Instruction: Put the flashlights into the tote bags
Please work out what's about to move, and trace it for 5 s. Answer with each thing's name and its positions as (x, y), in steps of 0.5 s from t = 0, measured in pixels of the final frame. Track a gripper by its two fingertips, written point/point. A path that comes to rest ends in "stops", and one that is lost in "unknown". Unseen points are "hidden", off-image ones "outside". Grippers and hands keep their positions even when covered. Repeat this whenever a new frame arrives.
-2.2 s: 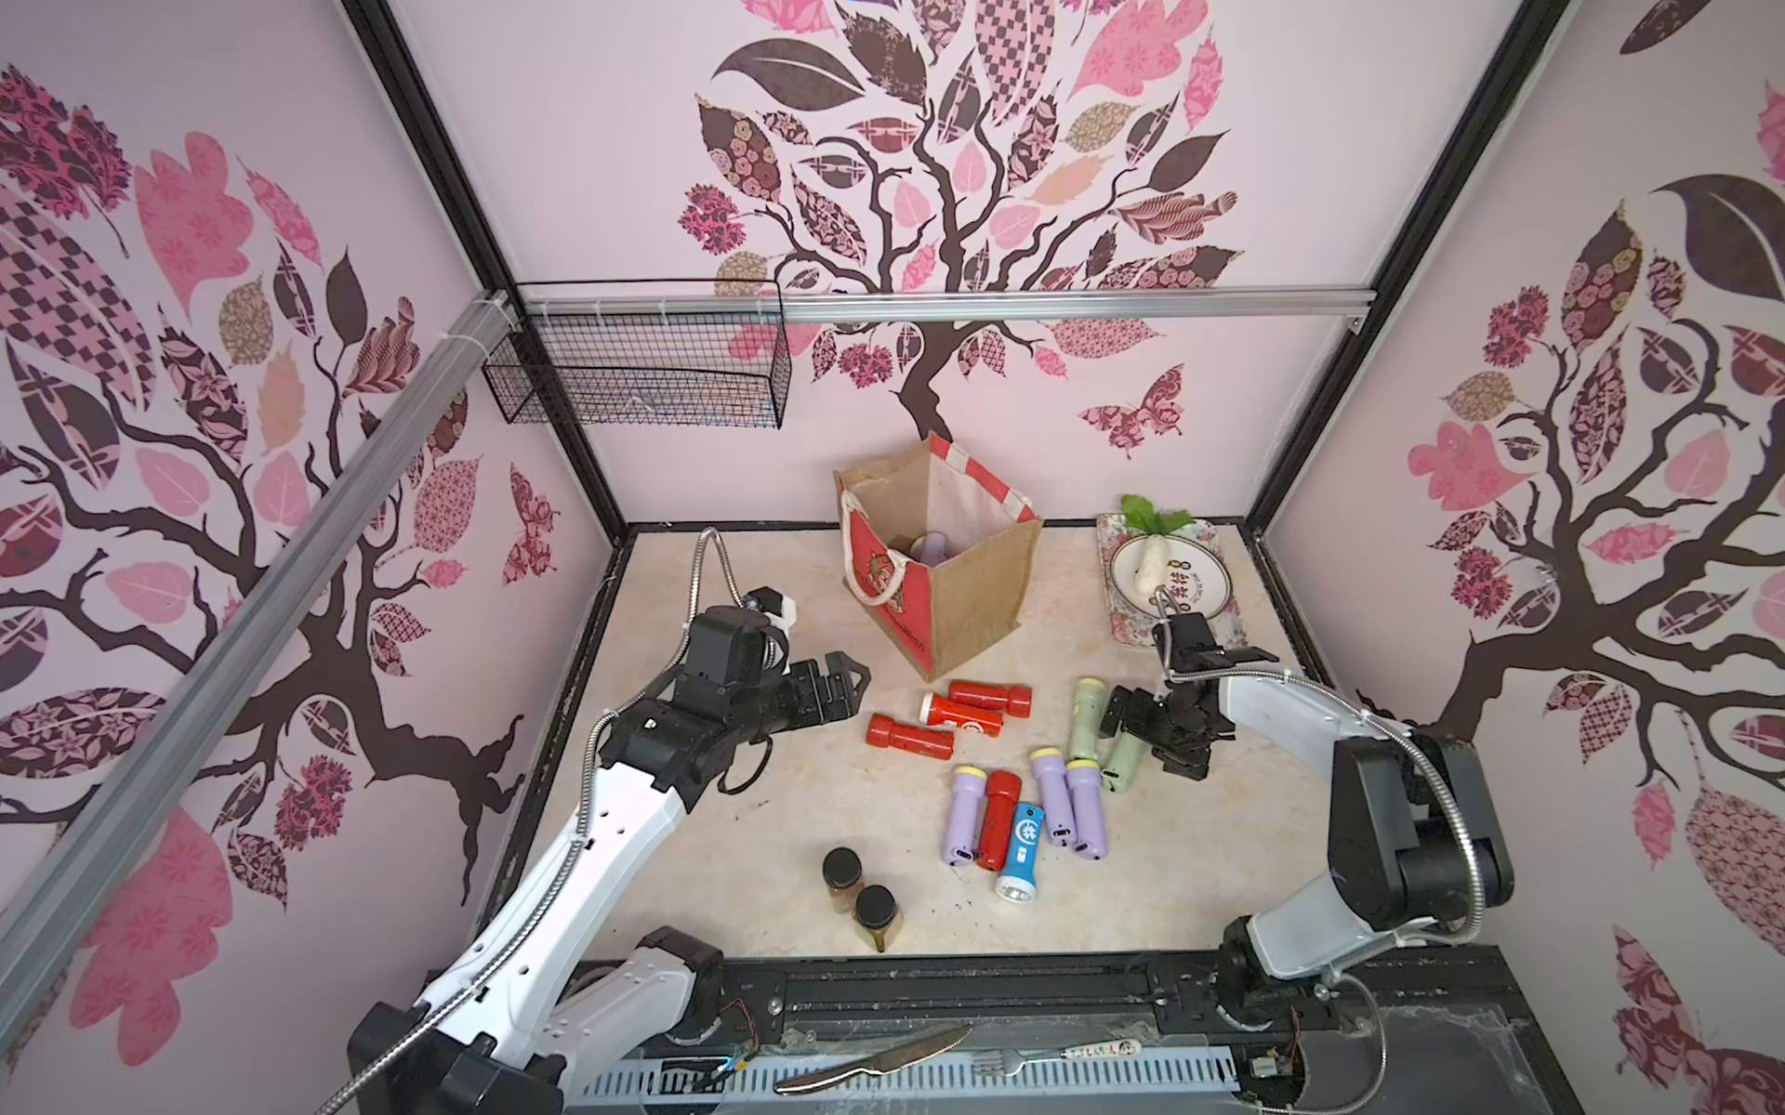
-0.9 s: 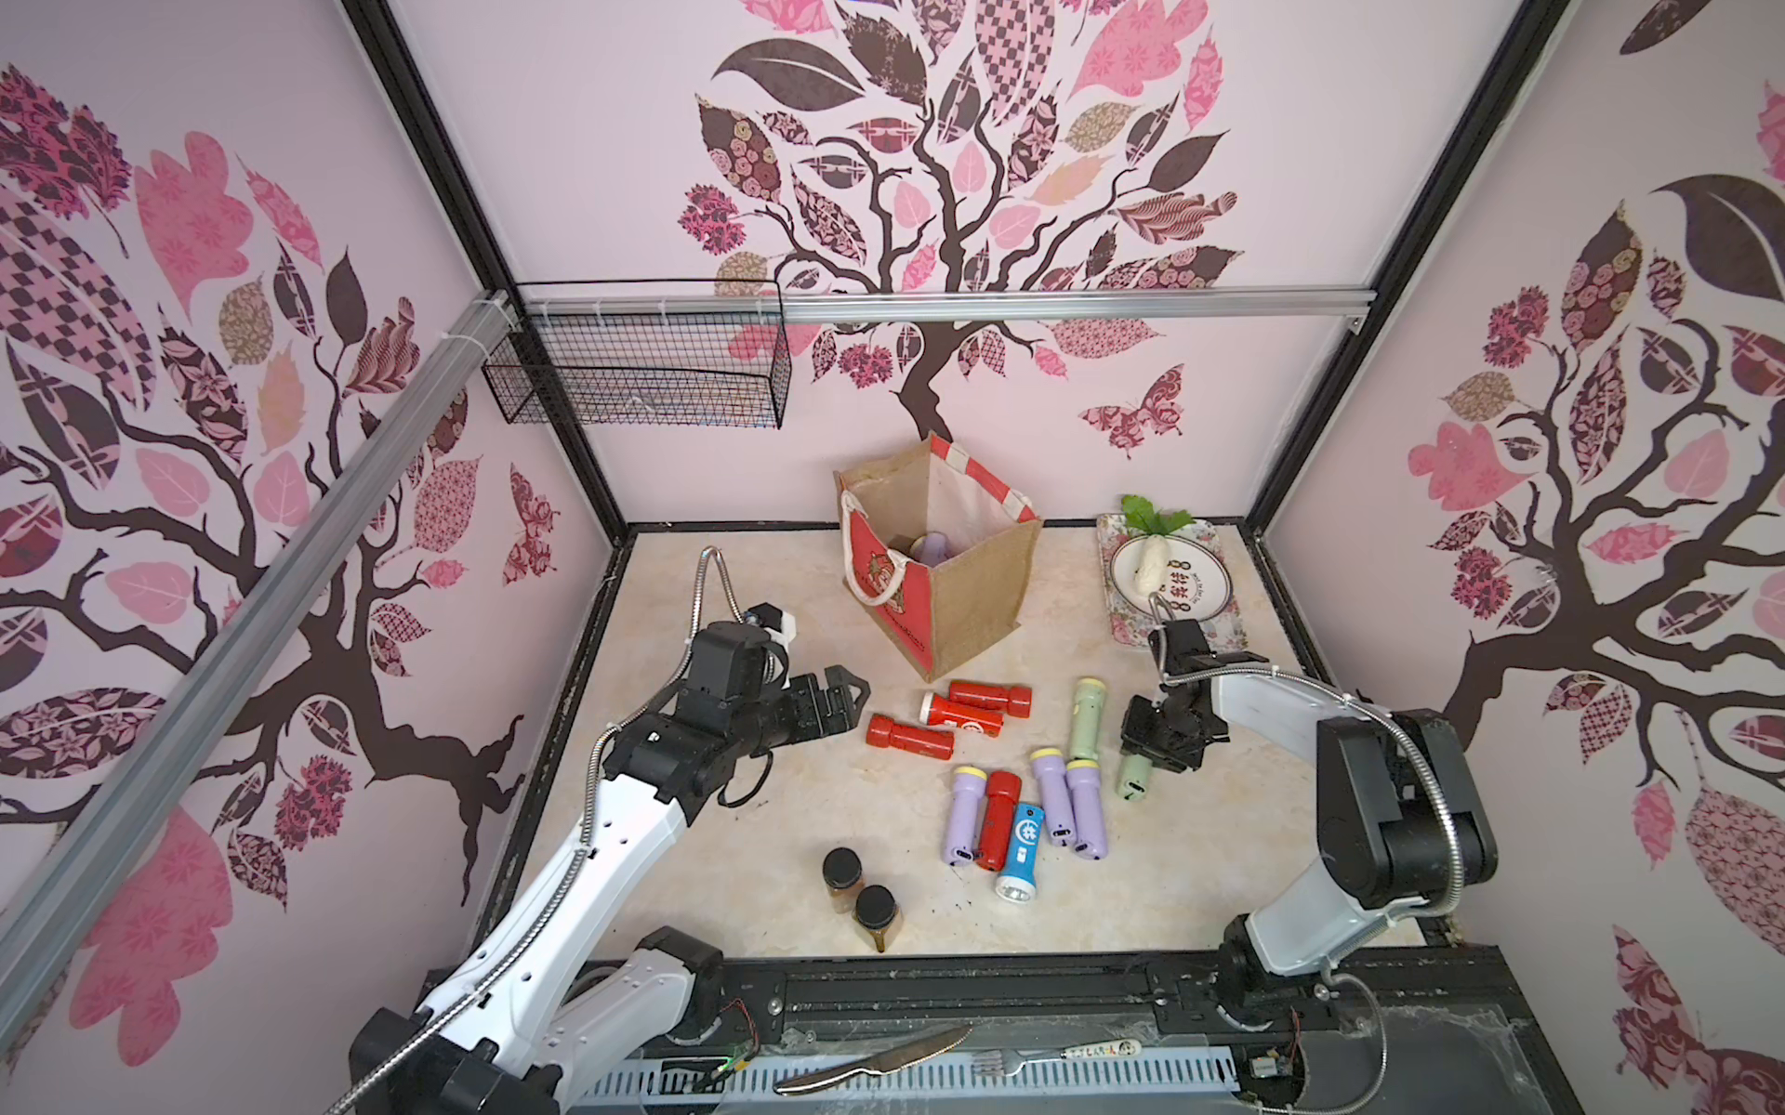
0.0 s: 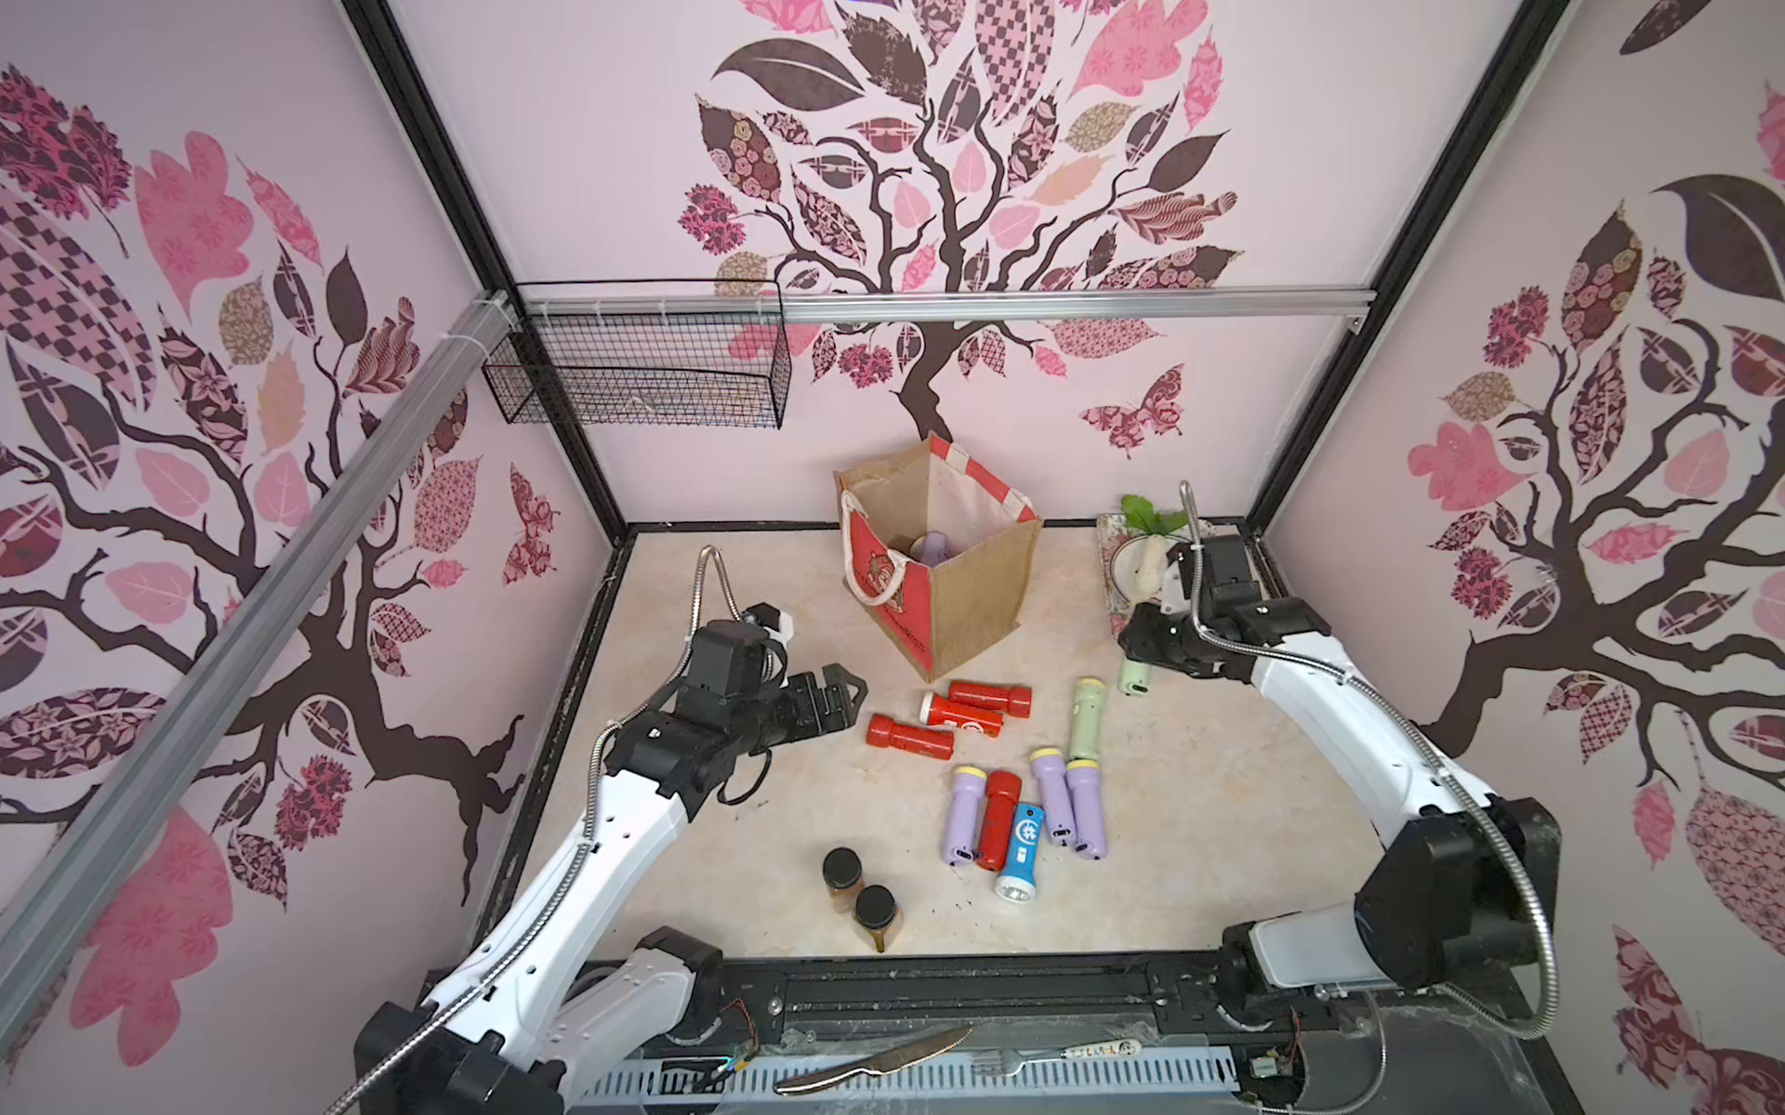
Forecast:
green flashlight: (1141, 649) (1073, 539) (1017, 482) (968, 477) (944, 498) hidden hidden hidden hidden hidden hidden
robot's left gripper: (802, 705)/(865, 689) (804, 709)/(867, 692) (809, 718)/(869, 697) (810, 721)/(870, 699) (813, 712)/(871, 688) (811, 704)/(867, 678) (806, 704)/(863, 677) (813, 726)/(864, 700) (836, 749)/(884, 725) (855, 765)/(896, 740) (865, 770)/(905, 743)
robot's right gripper: (1121, 641)/(1147, 648) (1061, 521)/(1086, 522) (991, 472)/(1015, 472) (950, 462)/(973, 462) (925, 501)/(948, 498) (920, 507)/(953, 504) (906, 497)/(956, 495) (937, 478)/(998, 478) (1003, 578)/(1069, 566) (1028, 686)/(1092, 674) (1033, 694)/(1096, 684)

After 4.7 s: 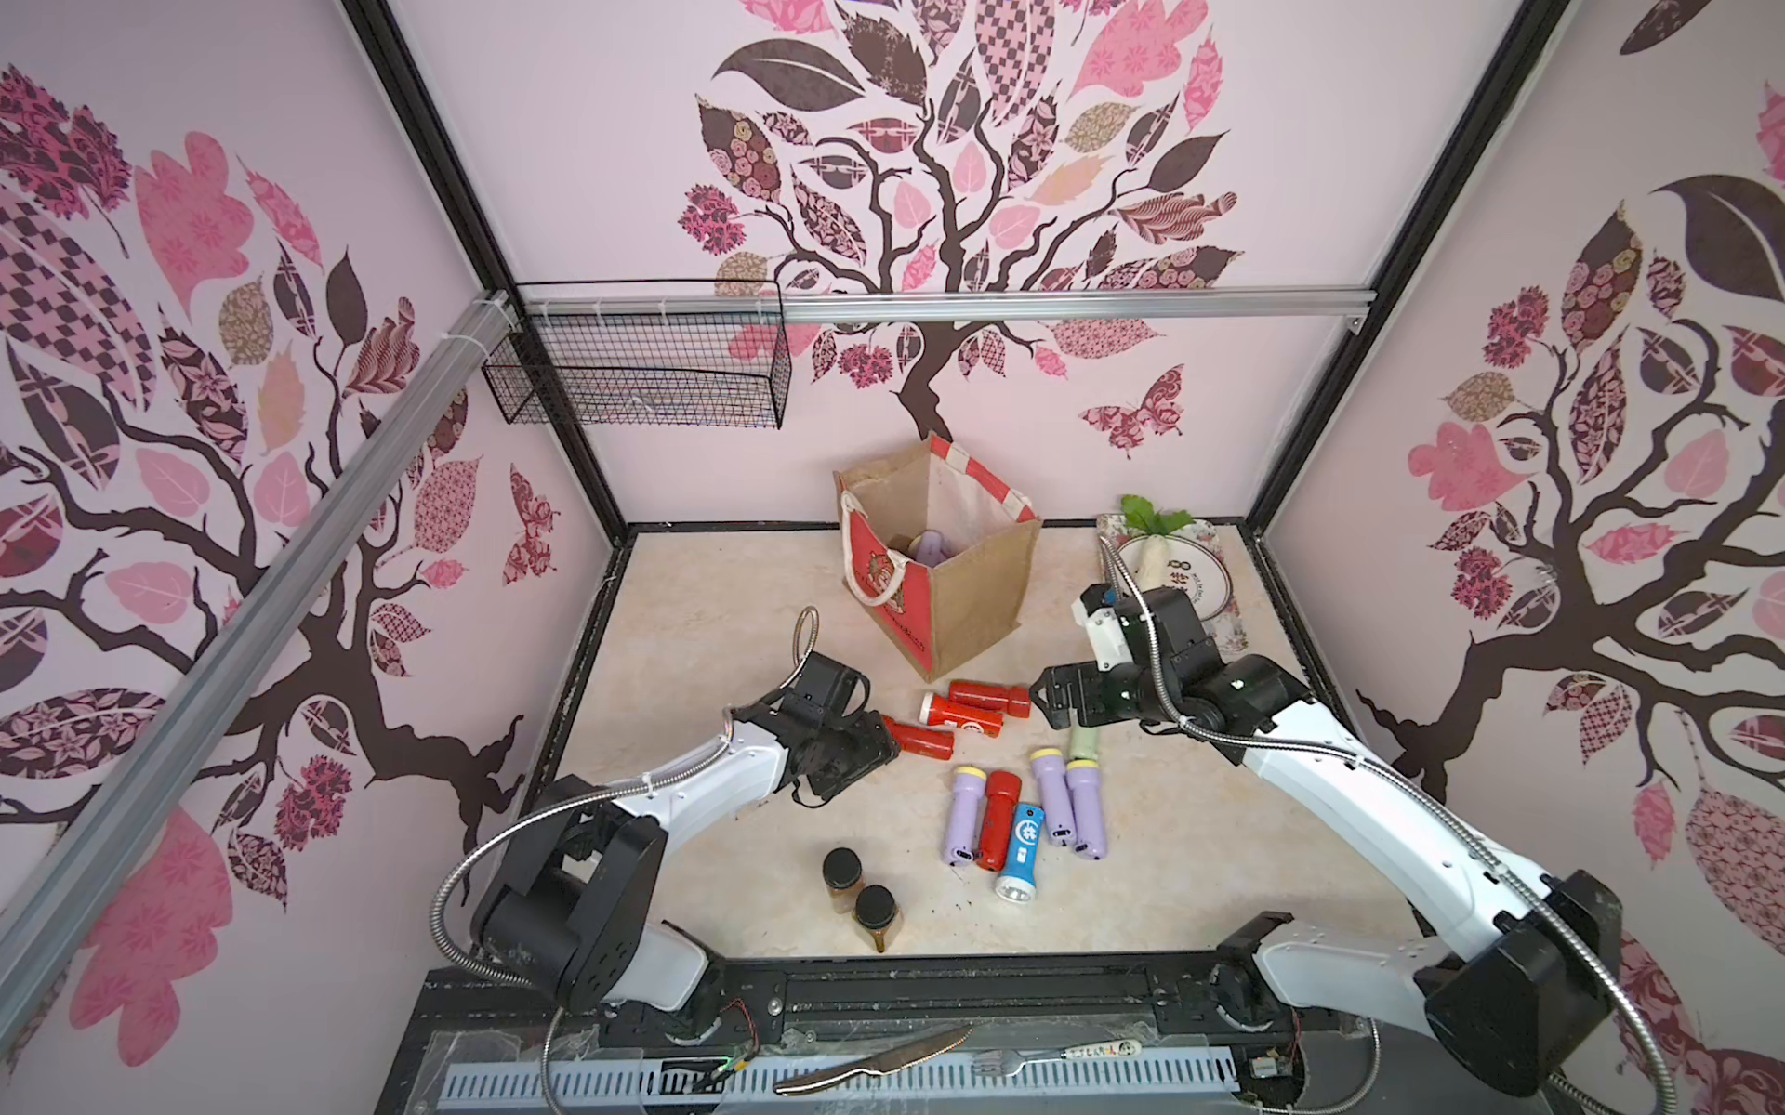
red flashlight: (909, 736) (909, 736) (909, 733) (909, 725) (895, 736) (866, 752) (850, 764) (843, 733) (861, 663) (885, 585) (909, 507)
robot's left gripper: (857, 774)/(898, 748) (873, 761)/(912, 735) (883, 744)/(913, 723) (880, 734)/(911, 716) (873, 735)/(907, 718) (844, 758)/(879, 747) (837, 771)/(861, 764) (827, 750)/(852, 743) (849, 662)/(875, 657) (885, 585)/(910, 580) (904, 520)/(927, 514)

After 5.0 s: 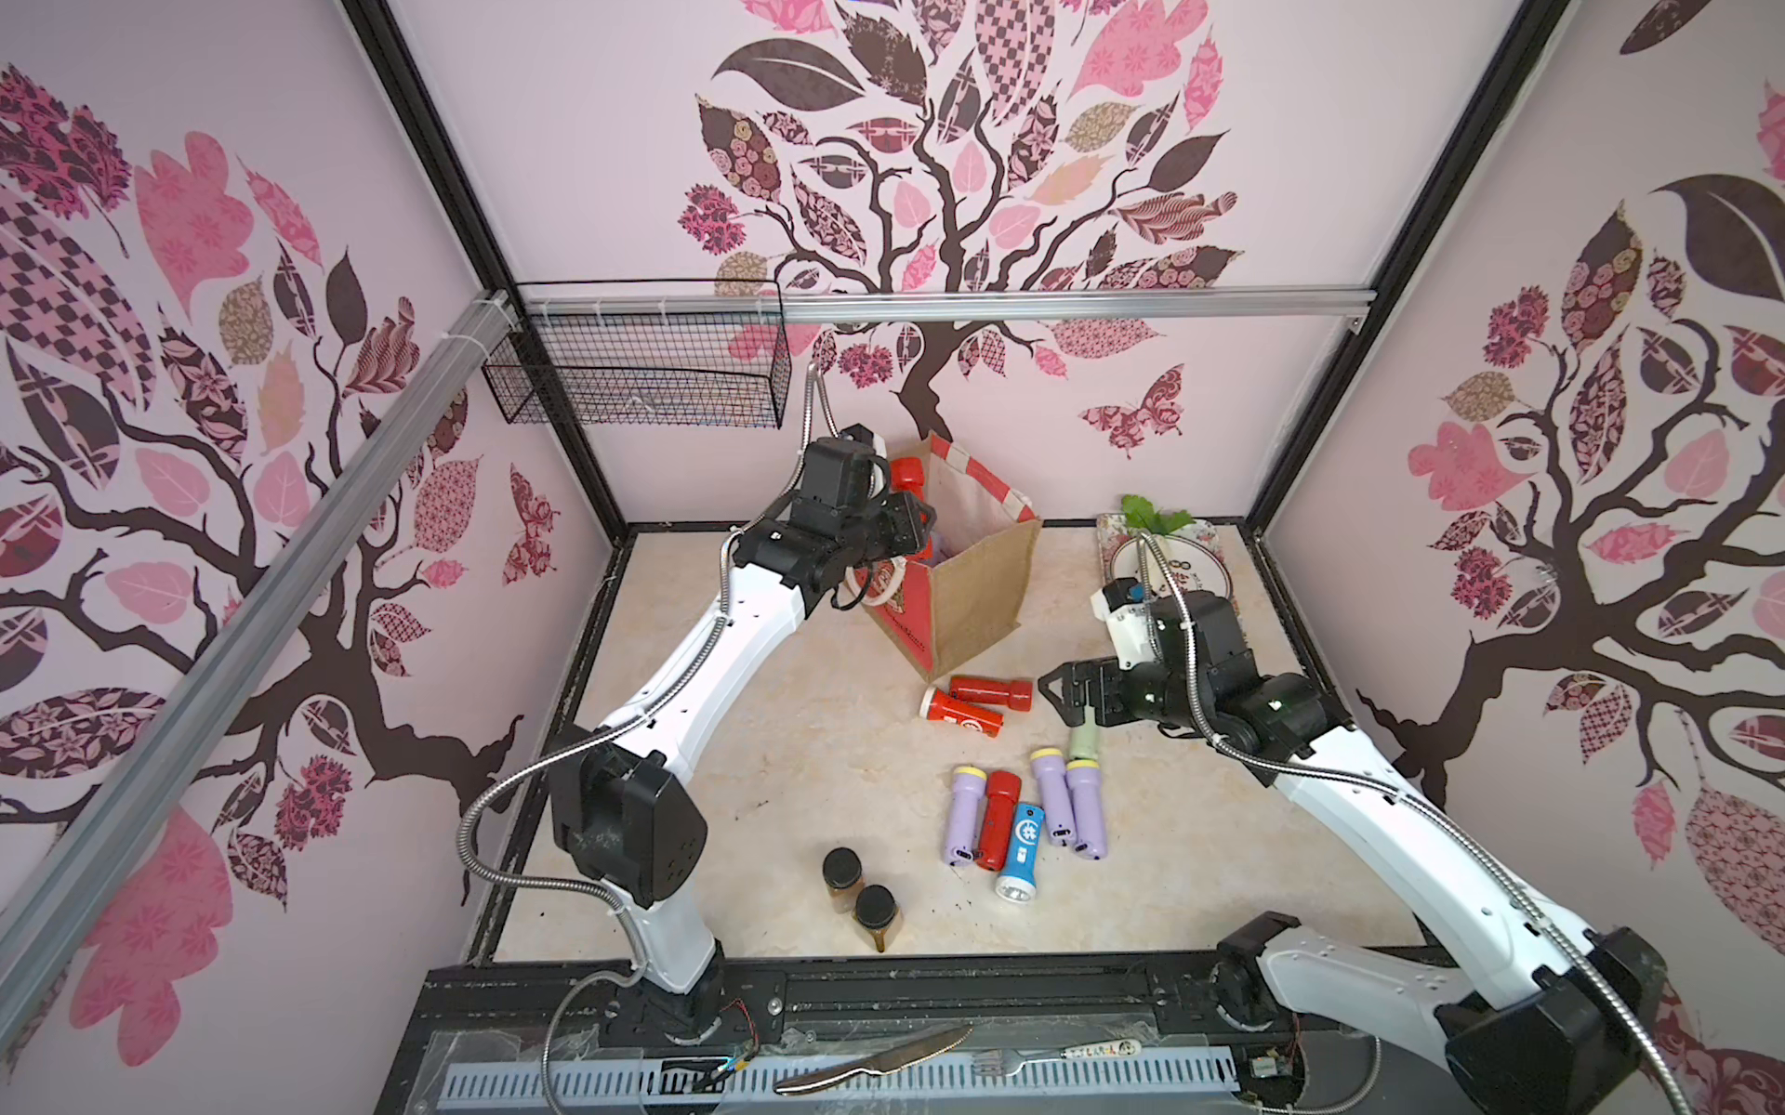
robot's left gripper: (904, 520)/(927, 514) (922, 506)/(943, 500) (923, 497)/(945, 493) (913, 504)/(934, 501) (905, 498)/(940, 495) (897, 466)/(940, 462) (874, 504)/(920, 497) (862, 607)/(908, 601) (852, 648)/(900, 642) (836, 661)/(899, 653) (835, 671)/(897, 662)
robot's right gripper: (1040, 683)/(1101, 673) (1041, 685)/(1102, 674) (1042, 671)/(1104, 660) (1044, 671)/(1106, 661) (1045, 671)/(1107, 660) (1046, 671)/(1109, 660) (1052, 681)/(1119, 672) (1057, 742)/(1124, 736) (1065, 732)/(1131, 739) (1057, 722)/(1116, 731) (1058, 727)/(1109, 733)

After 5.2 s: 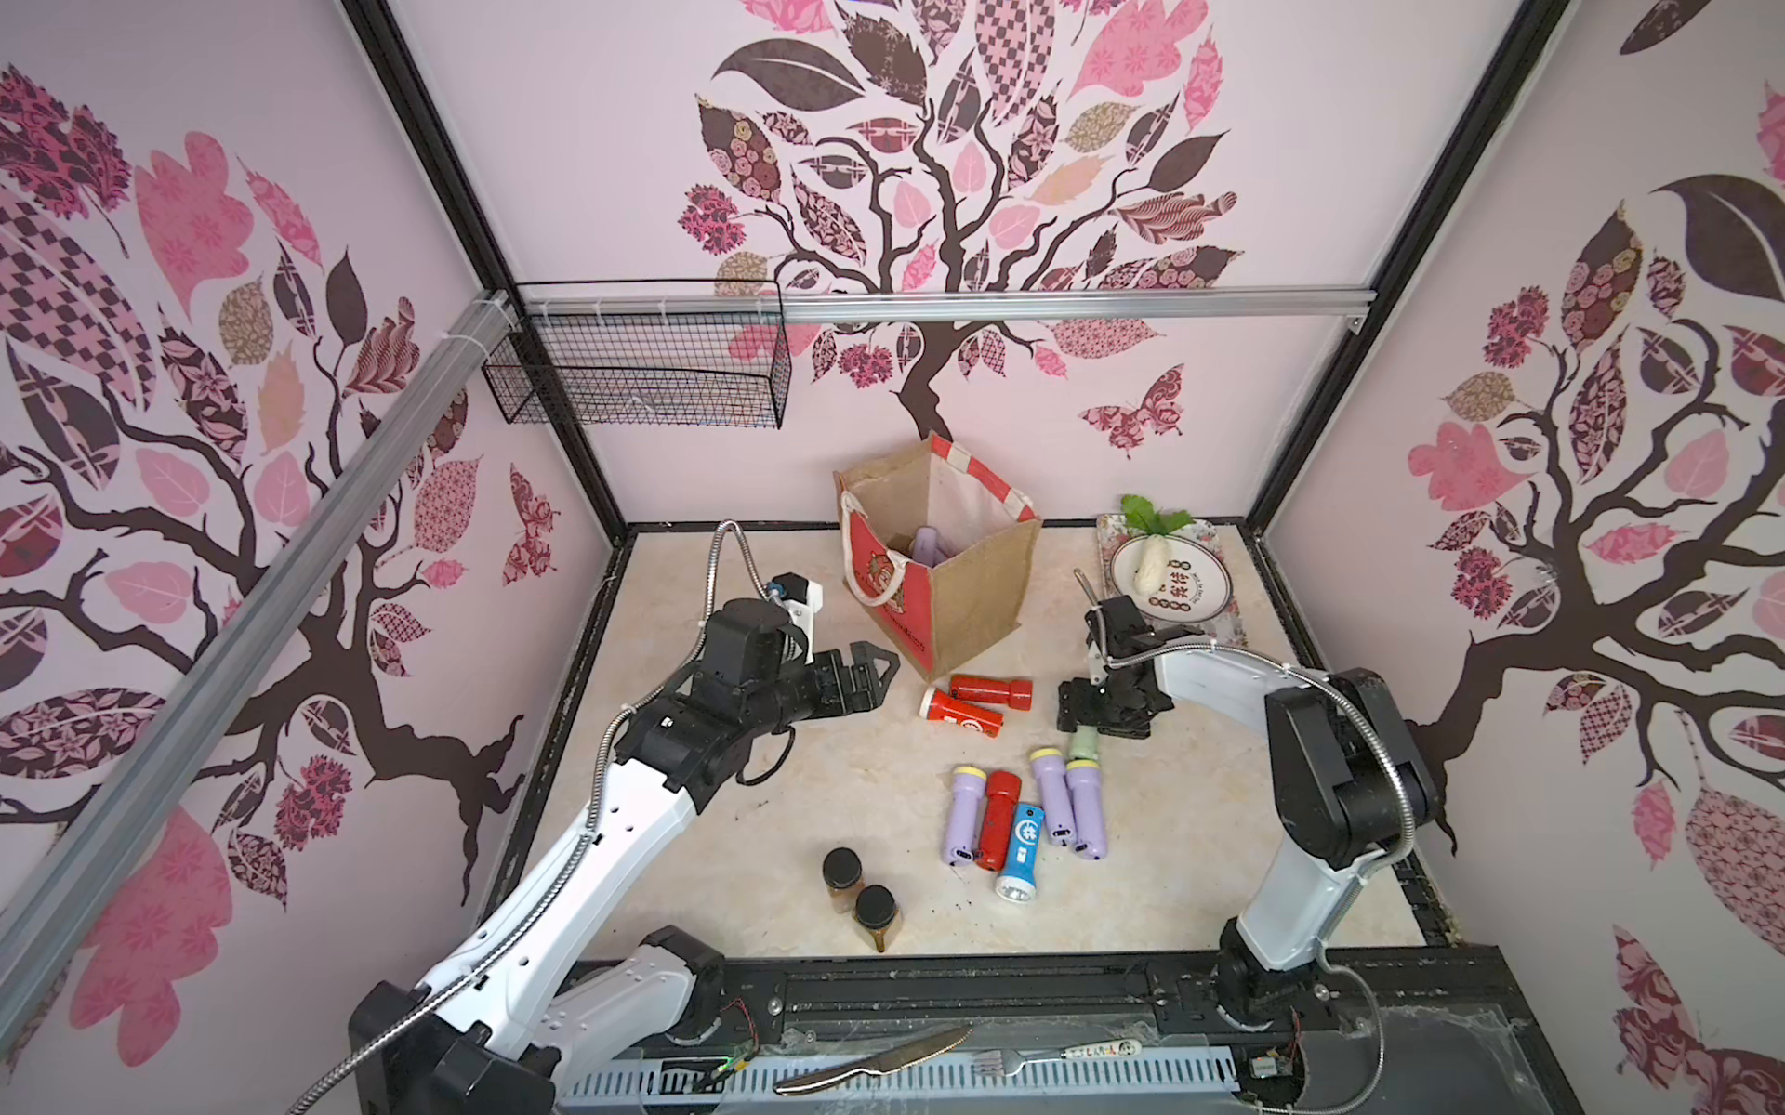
green flashlight: (1088, 716) (1090, 718) (1093, 719) (1096, 705) (1089, 648) (1060, 562) (1024, 490) (987, 462) (964, 479) (954, 499) hidden
robot's left gripper: (835, 671)/(897, 662) (834, 676)/(897, 667) (833, 675)/(895, 666) (819, 670)/(881, 661) (818, 677)/(881, 666) (820, 692)/(882, 676) (806, 705)/(872, 690) (814, 680)/(880, 668) stops
robot's right gripper: (1059, 725)/(1108, 730) (1068, 723)/(1104, 726) (1076, 722)/(1101, 723) (1079, 719)/(1104, 719) (1075, 648)/(1101, 648) (1043, 544)/(1069, 541) (1000, 485)/(1025, 483) (962, 450)/(985, 451) (940, 469)/(963, 471) (937, 491)/(960, 494) (930, 479)/(972, 482)

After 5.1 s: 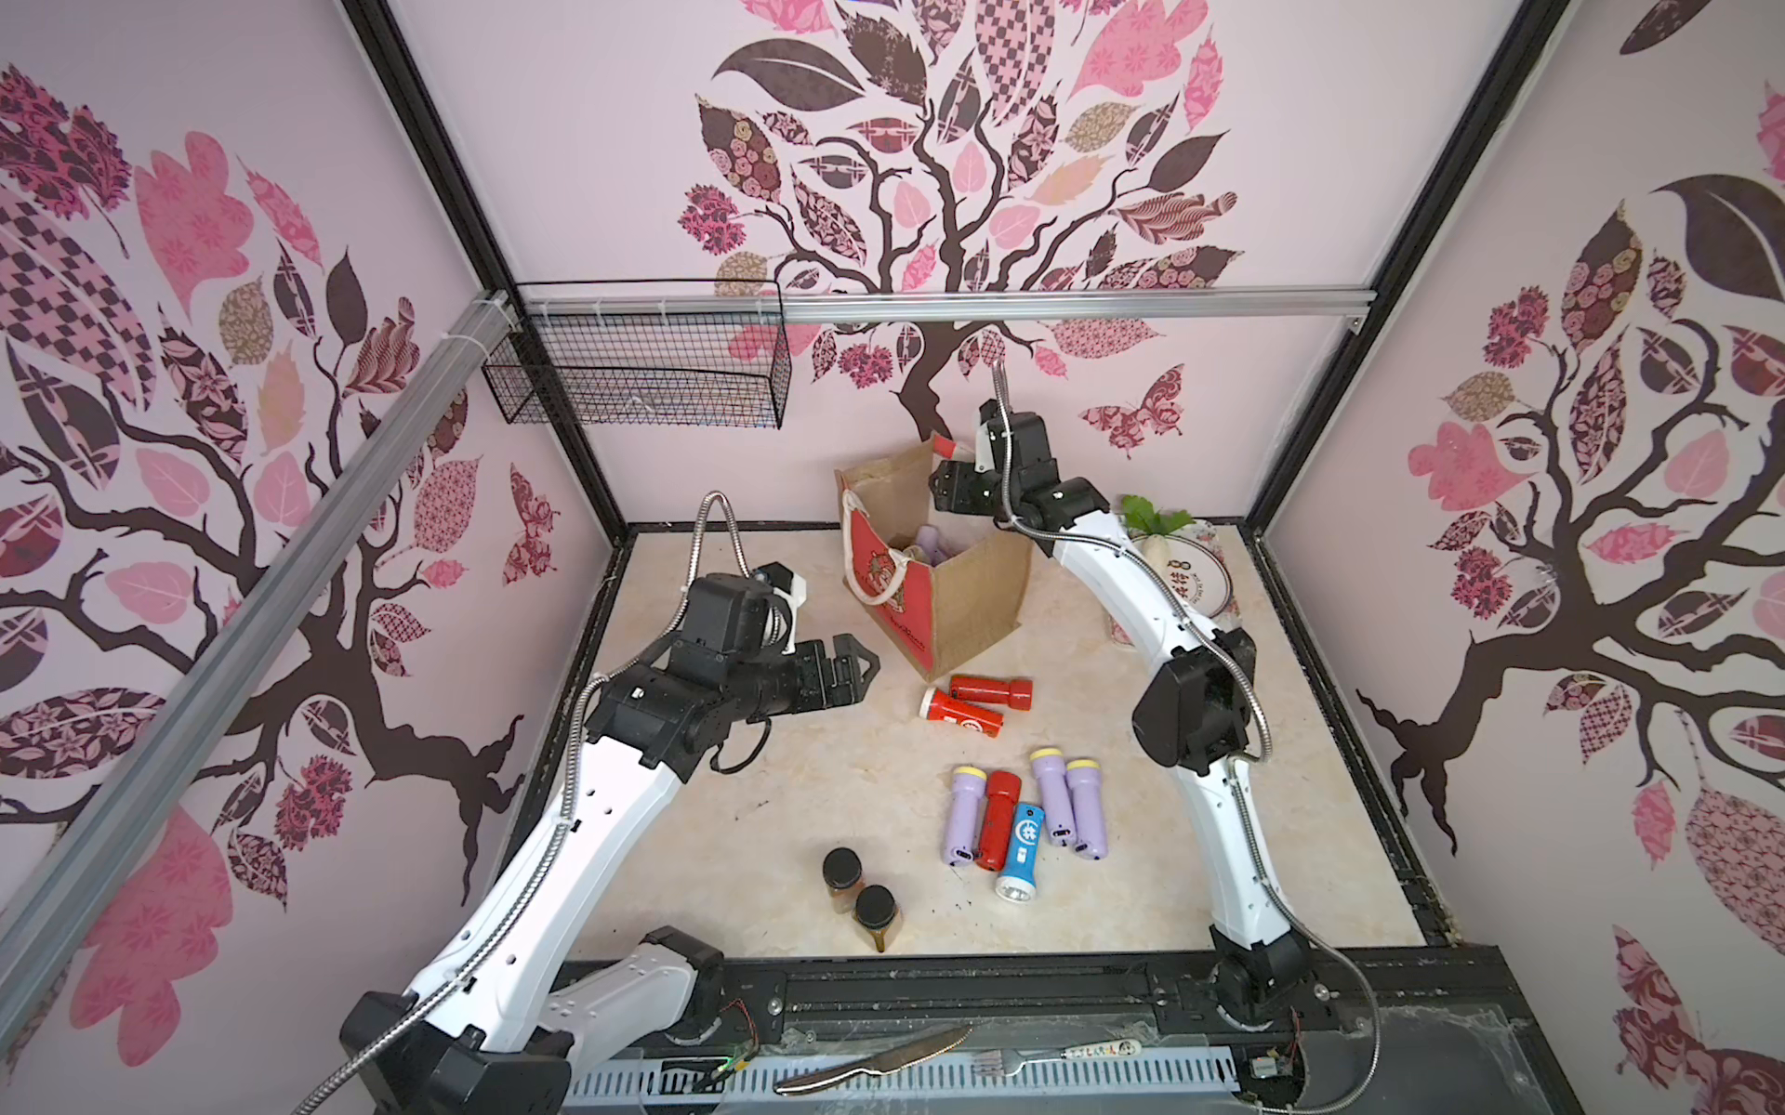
purple flashlight: (965, 814) (965, 814) (965, 814) (965, 814) (965, 814) (965, 814) (962, 815) (944, 818) (931, 801) (942, 709) (973, 590)
robot's left gripper: (809, 676)/(876, 664) (806, 679)/(873, 667) (830, 702)/(891, 694) (869, 741)/(927, 738) (893, 786)/(946, 787) (909, 808)/(963, 809) (924, 814)/(972, 815) (926, 818)/(960, 819) (911, 817)/(936, 818) (928, 710)/(955, 711) (962, 586)/(989, 587)
robot's right gripper: (929, 477)/(972, 481) (929, 472)/(979, 475) (971, 485)/(1029, 487) (1022, 603)/(1084, 599) (1052, 700)/(1113, 697) (1059, 738)/(1117, 733) (1065, 746)/(1125, 740) (1068, 748)/(1129, 742) (1070, 746)/(1131, 740) (1072, 730)/(1134, 724) (1071, 723)/(1133, 715)

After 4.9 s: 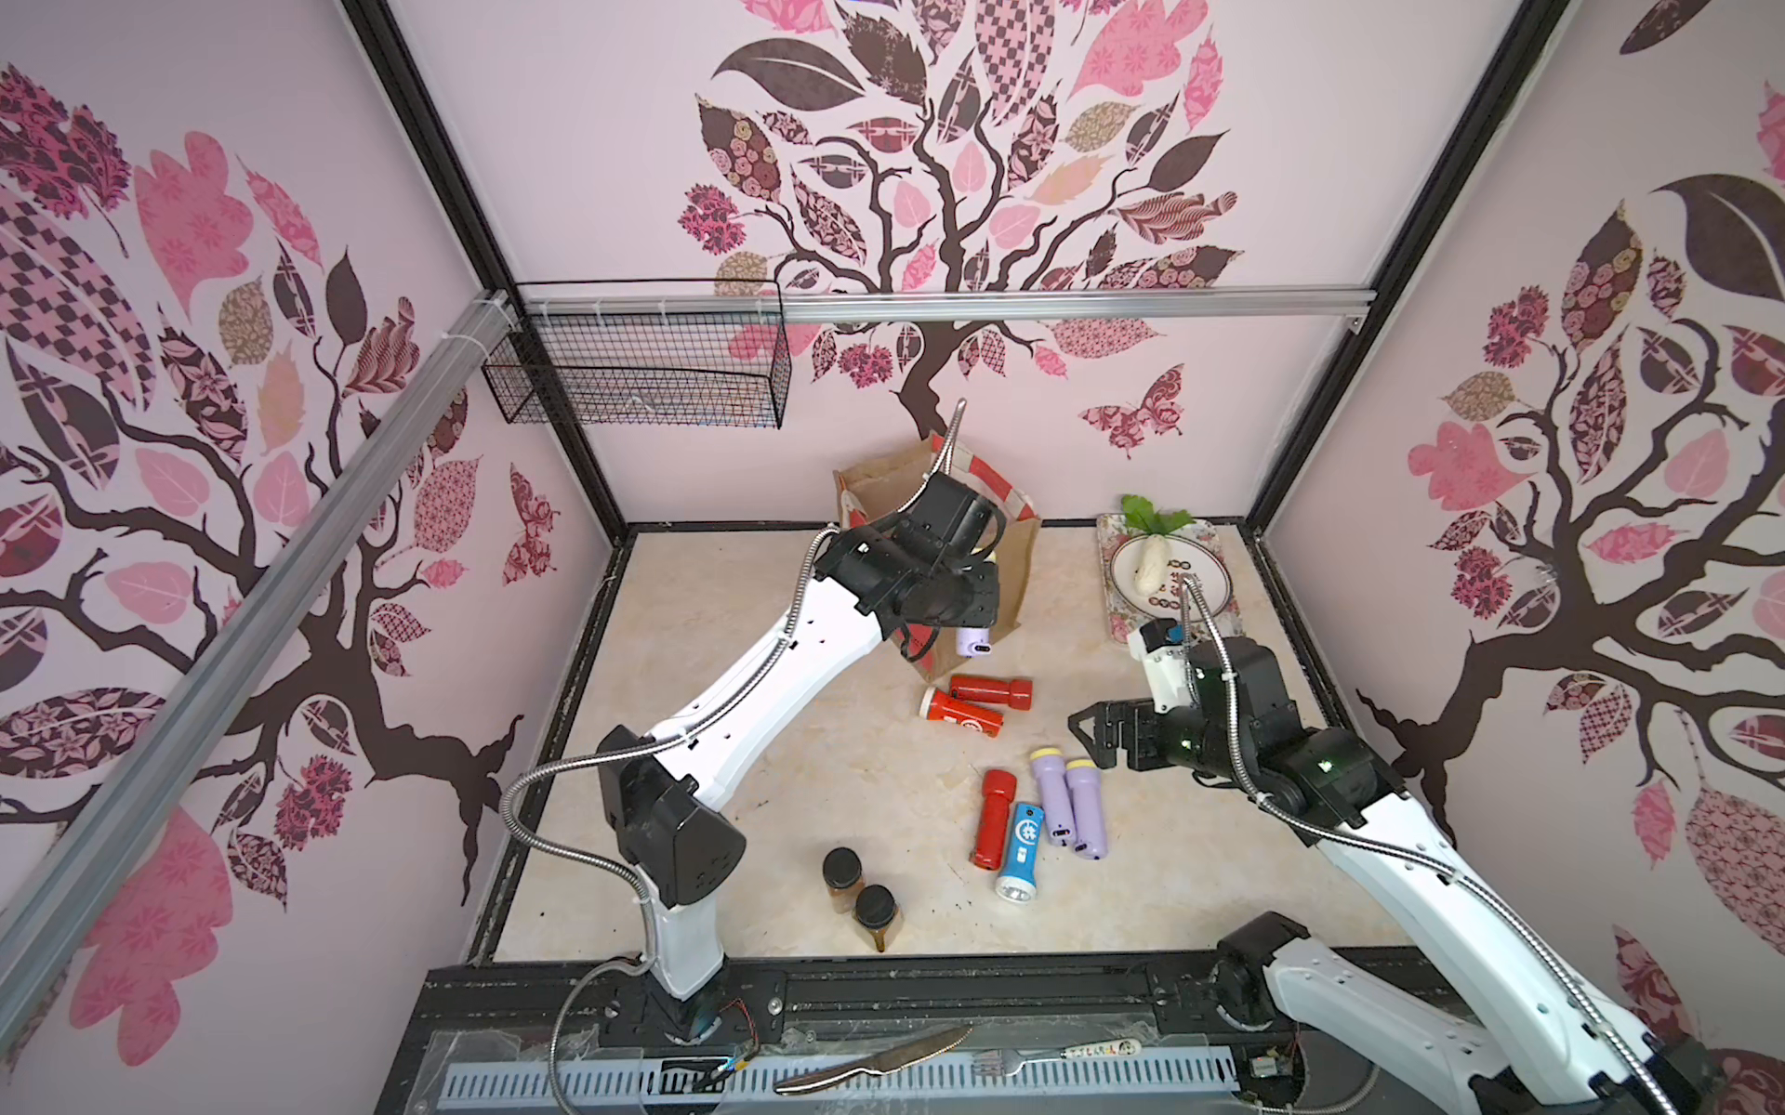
purple flashlight: (973, 599) (973, 532) (957, 493) (929, 510) (912, 524) stops
robot's left gripper: (959, 598)/(987, 599) (957, 532)/(983, 531) (941, 483)/(964, 480) (903, 482)/(924, 478) (883, 498)/(904, 494) (879, 500)/(912, 493) (877, 471)/(928, 457) (880, 450)/(939, 435) (822, 595)/(883, 586) (811, 691)/(869, 685) (812, 719)/(869, 714)
robot's right gripper: (1070, 722)/(1133, 715) (1075, 713)/(1138, 703) (1082, 717)/(1149, 708) (1091, 717)/(1161, 709) (1093, 712)/(1165, 704) (1093, 705)/(1165, 697) (1100, 702)/(1173, 695) (1101, 720)/(1173, 715) (1088, 748)/(1158, 752) (1083, 784)/(1151, 794) (1071, 791)/(1133, 801)

